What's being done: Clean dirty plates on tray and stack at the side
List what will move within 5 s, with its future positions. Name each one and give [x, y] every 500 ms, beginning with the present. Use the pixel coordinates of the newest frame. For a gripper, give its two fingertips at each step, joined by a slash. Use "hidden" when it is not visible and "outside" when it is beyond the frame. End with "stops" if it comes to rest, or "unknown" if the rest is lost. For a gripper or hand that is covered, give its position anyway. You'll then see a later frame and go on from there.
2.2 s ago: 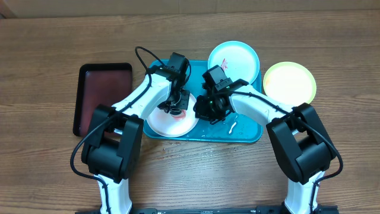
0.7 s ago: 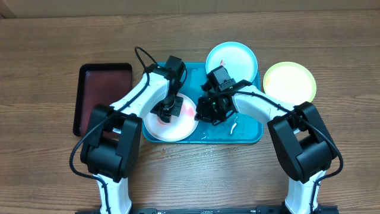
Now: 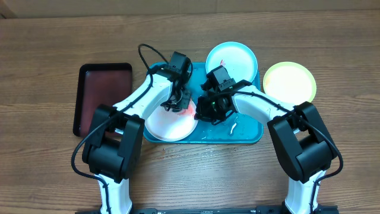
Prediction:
pale pink plate: [170, 117] [170, 119] [170, 119] [170, 118] [171, 115] [174, 114] [177, 115] [179, 109] stops
small round sponge: [177, 108] [159, 119] [180, 123] [171, 115] [166, 107] [166, 108] [168, 117] [178, 112] [165, 109] [178, 112] [170, 107]
robot's left gripper: [176, 104]/[177, 104] [158, 116]/[158, 116] [185, 121]/[185, 121] [172, 117]/[172, 117] [164, 98]/[164, 98] [168, 107]/[168, 107] [170, 114]/[170, 114] [184, 109]/[184, 109] [160, 102]/[160, 102] [182, 114]/[182, 114] [175, 98]/[175, 98]
robot's right gripper: [197, 118]/[197, 118] [196, 119]/[196, 119] [197, 119]/[197, 119] [195, 119]/[195, 119] [196, 119]/[196, 119] [202, 114]/[202, 114] [204, 112]/[204, 112] [207, 111]/[207, 111] stops

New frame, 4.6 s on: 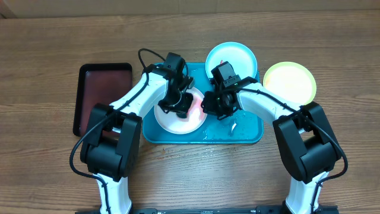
pale pink plate: [180, 110] [180, 109] [184, 113] [200, 115] [214, 113] [224, 99] [226, 85] [234, 74] [239, 69] [228, 80] [224, 88]
small round sponge: [182, 114] [167, 105] [157, 94] [161, 101] [165, 107] [167, 107] stops
robot's left gripper: [187, 109]/[187, 109] [168, 101]/[168, 101] [157, 89]/[157, 89] [158, 96]/[158, 96] [166, 101]/[166, 101] [168, 101]/[168, 101] stops
robot's right gripper: [207, 111]/[207, 111] [207, 111]/[207, 111] [211, 116]/[211, 116] [232, 111]/[232, 111] [243, 115]/[243, 115] [255, 106]/[255, 106] [257, 101]/[257, 101] [265, 91]/[265, 91] [272, 82]/[272, 82] [260, 91]/[260, 91] [253, 99]/[253, 99]

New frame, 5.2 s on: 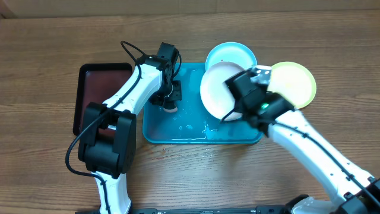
pale pink plate: [225, 91] [259, 86] [287, 83] [289, 84] [286, 81] stops
light blue plate: [232, 66] [232, 66] [232, 66] [232, 66] [232, 66] [232, 66] [230, 69] [222, 83] [215, 97] [213, 95] [212, 93]
robot's right gripper: [254, 97]/[254, 97] [296, 85]/[296, 85] [305, 103]/[305, 103] [298, 97]/[306, 108] [270, 89]/[282, 100] [244, 81]/[258, 89] [241, 86]/[249, 90] [243, 90]/[247, 92] [235, 111]/[238, 112] [232, 95]/[241, 96] [235, 89]/[240, 88]

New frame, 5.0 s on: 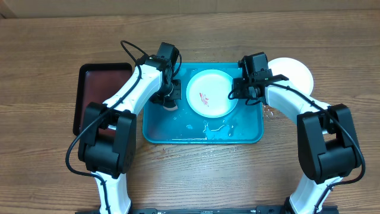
light blue plate: [212, 93] [212, 93] [210, 90] [202, 96] [196, 101] [195, 102] [195, 102] [195, 101] [194, 103] [193, 105] [191, 108]
small round sponge: [170, 106] [170, 106] [170, 106] [169, 102] [171, 102] [177, 107] [186, 111] [186, 107] [184, 105] [184, 107] [182, 111]
robot's left gripper: [171, 100]/[171, 100] [171, 100]/[171, 100] [171, 99]/[171, 99] [171, 94]/[171, 94] [174, 92]/[174, 92] [180, 100]/[180, 100] [187, 106]/[187, 106] [189, 102]/[189, 102] [179, 107]/[179, 107] [199, 106]/[199, 106] [172, 107]/[172, 107]
robot's right gripper: [235, 89]/[240, 88] [235, 89]/[238, 89] [235, 94]/[235, 94] [224, 105]/[224, 105] [221, 107]/[221, 107] [221, 107]/[221, 107] [221, 107]/[221, 107] [221, 107]/[221, 107] [220, 110]/[220, 110] [219, 112]/[219, 112] [216, 113]/[216, 113]

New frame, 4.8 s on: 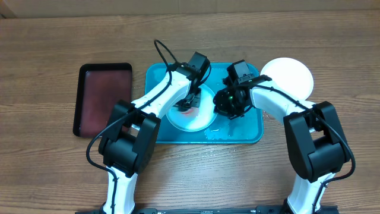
small round sponge: [185, 108] [178, 117] [197, 105] [176, 108] [180, 112] [177, 109] [191, 117] [187, 105] [185, 114] [186, 110] [172, 107]
robot's left gripper: [182, 104]/[182, 104] [181, 113]/[182, 113] [196, 97]/[196, 97] [172, 103]/[172, 103] [197, 106]/[197, 106] [175, 105]/[175, 105] [196, 113]/[196, 113] [185, 100]/[186, 100] [188, 110]/[188, 110] [186, 106]/[186, 106] [166, 104]/[166, 104]

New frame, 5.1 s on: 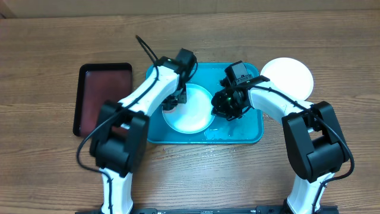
light blue plate: [189, 109] [207, 111] [219, 98] [222, 92] [224, 89] [226, 85] [256, 74] [278, 73] [285, 79] stops
small round sponge: [169, 107] [160, 92] [160, 92] [160, 92] [160, 92] [160, 92] [160, 93] [159, 95] [148, 97] [123, 96] [116, 109]
robot's left gripper: [166, 102]/[166, 102] [157, 86]/[157, 86] [158, 86]/[158, 86] [158, 86]/[158, 86] [158, 86]/[158, 86] [158, 86]/[159, 86] [158, 87]/[158, 87] [158, 88]/[158, 88] [152, 93]/[152, 93] [120, 90]/[120, 90] [114, 104]/[115, 104]
robot's right gripper: [214, 114]/[215, 114] [234, 115]/[234, 115] [249, 102]/[249, 102] [248, 101]/[248, 101] [251, 96]/[251, 96] [251, 98]/[251, 98] [267, 88]/[267, 88] [308, 85]/[308, 85] [290, 86]/[305, 103] [262, 74]/[279, 84] [247, 81]/[260, 84]

